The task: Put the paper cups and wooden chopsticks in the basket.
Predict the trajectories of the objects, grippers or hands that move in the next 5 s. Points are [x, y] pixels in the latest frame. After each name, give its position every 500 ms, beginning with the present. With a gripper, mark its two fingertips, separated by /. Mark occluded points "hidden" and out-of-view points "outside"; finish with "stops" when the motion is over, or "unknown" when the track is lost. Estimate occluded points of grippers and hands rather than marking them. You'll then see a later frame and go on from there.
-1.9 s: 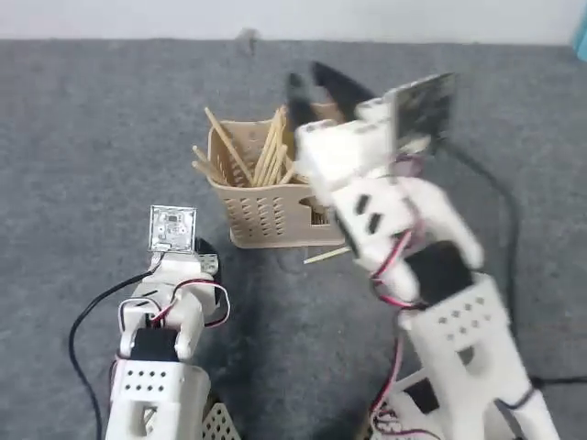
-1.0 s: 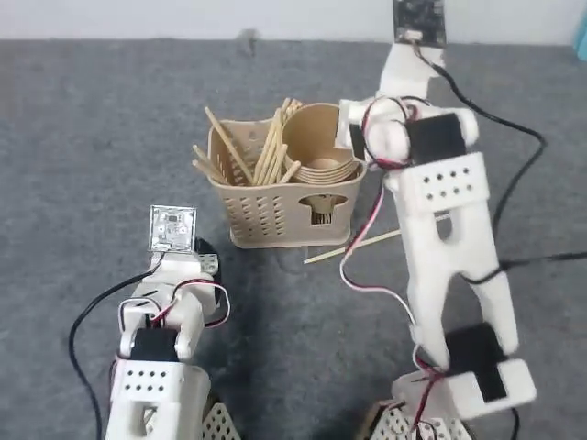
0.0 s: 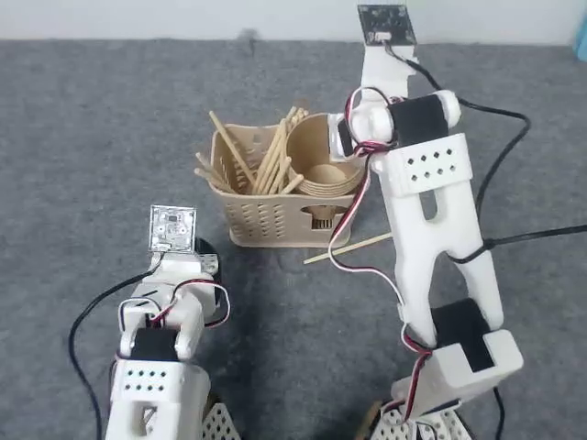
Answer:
beige plastic basket: [289, 186] [289, 174] [288, 171] [294, 162] [300, 149] [293, 150] [287, 151] [282, 154] [269, 157] [270, 152] [270, 152]
stack of brown paper cups: [325, 161] [324, 138] [324, 134] [328, 138] [332, 140] [323, 141] [314, 143] [316, 139] [302, 129] [304, 119] [304, 119]
bunch of wooden chopsticks: [259, 169] [258, 148] [257, 144] [268, 131] [282, 110] [273, 113] [264, 116] [259, 120] [238, 137] [238, 130] [238, 130]
right gripper: [359, 181]/[368, 180] [358, 160]/[367, 160] [358, 156]/[367, 156] [357, 164]/[366, 165] [354, 172]/[364, 173] [347, 173]/[356, 174] [340, 174]/[349, 174] [342, 169]/[351, 169] [334, 149]/[343, 148] [332, 141]/[351, 140] [369, 144]/[392, 144]

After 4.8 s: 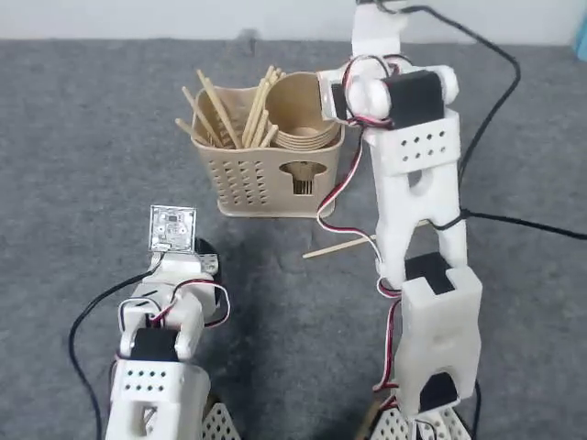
wooden chopstick: [378, 236] [378, 236] [378, 236] [378, 236] [378, 236] [378, 236] [378, 235] [377, 234] [377, 234] [378, 242] [380, 250]
left gripper: [188, 244]/[199, 240] [188, 244]/[199, 240] [184, 247]/[195, 243] [181, 248]/[193, 245] [226, 241]/[240, 243] [289, 232]/[304, 245] [338, 230]/[350, 249] [351, 232]/[358, 245] [364, 234]/[367, 242] [362, 243]/[365, 250] [360, 251]/[363, 258]
right gripper: [349, 130]/[371, 130] [400, 165]/[423, 165] [442, 232]/[464, 238] [476, 297]/[496, 305] [481, 317]/[499, 326] [485, 327]/[502, 336] [493, 331]/[509, 342] [493, 330]/[509, 341] stops

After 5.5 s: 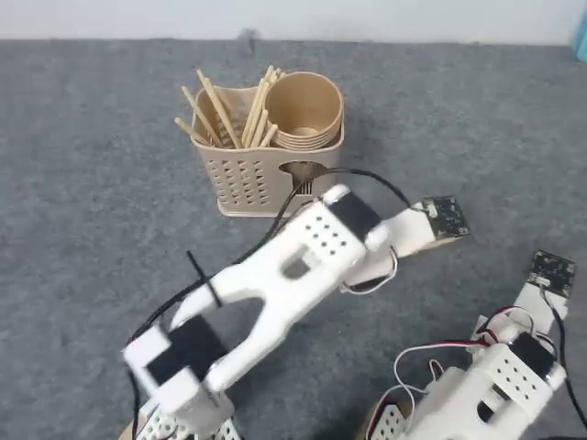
wooden chopstick: [382, 258] [377, 229] [296, 148] [194, 77] [209, 97] [224, 117] [232, 126] stops
left gripper: [358, 260]/[360, 267] [348, 237]/[351, 243] [279, 166]/[288, 168] [190, 92]/[206, 90] [194, 85]/[217, 82] [198, 77]/[228, 75] [160, 106]/[197, 103] [117, 170]/[152, 163] [146, 224]/[160, 218] [168, 263]/[179, 259] [180, 280]/[192, 276]
right gripper: [487, 328]/[503, 339] [487, 328]/[503, 339] [487, 328]/[503, 339] [487, 328]/[503, 339] [487, 328]/[503, 339] [487, 328]/[503, 339] [486, 320]/[502, 330] [474, 286]/[490, 292] [411, 276]/[423, 275] [398, 295]/[409, 292] [401, 305]/[412, 303]

